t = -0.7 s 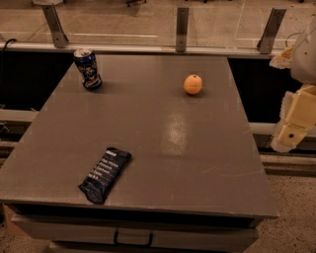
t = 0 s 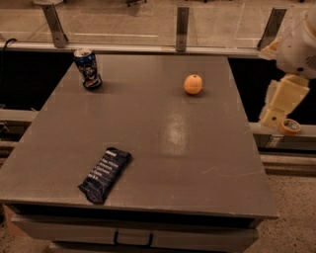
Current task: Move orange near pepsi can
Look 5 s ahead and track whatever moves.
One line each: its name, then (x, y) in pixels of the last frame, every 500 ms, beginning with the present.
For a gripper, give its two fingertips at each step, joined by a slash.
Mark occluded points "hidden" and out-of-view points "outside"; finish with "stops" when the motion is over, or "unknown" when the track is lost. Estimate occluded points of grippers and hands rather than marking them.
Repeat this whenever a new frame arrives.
orange: (193, 85) (193, 85) (193, 85) (193, 85) (193, 85) (193, 86) (198, 77) (205, 65) (193, 59) (168, 59) (142, 61)
robot gripper with yellow fingers: (265, 129)/(260, 54) (244, 119)/(242, 56) (223, 109)/(223, 57) (206, 102)/(208, 59) (193, 100)/(196, 67) (187, 94)/(189, 75) (189, 83)/(191, 69) (196, 70)/(197, 56) (183, 64)/(184, 50) (159, 64)/(161, 50) (133, 65)/(134, 51)

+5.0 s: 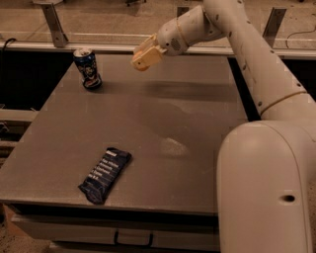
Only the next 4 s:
orange: (142, 61) (125, 66) (113, 71) (109, 74) (109, 77) (111, 81) (110, 83) (107, 84) (104, 85)
robot gripper with yellow fingers: (133, 65)/(134, 51) (115, 69)/(118, 57) (103, 73)/(106, 61) (98, 76)/(102, 64) (98, 80)/(105, 63) (100, 85)/(111, 60) (126, 76)/(138, 45) (164, 59)/(174, 24) (201, 43)/(210, 2)

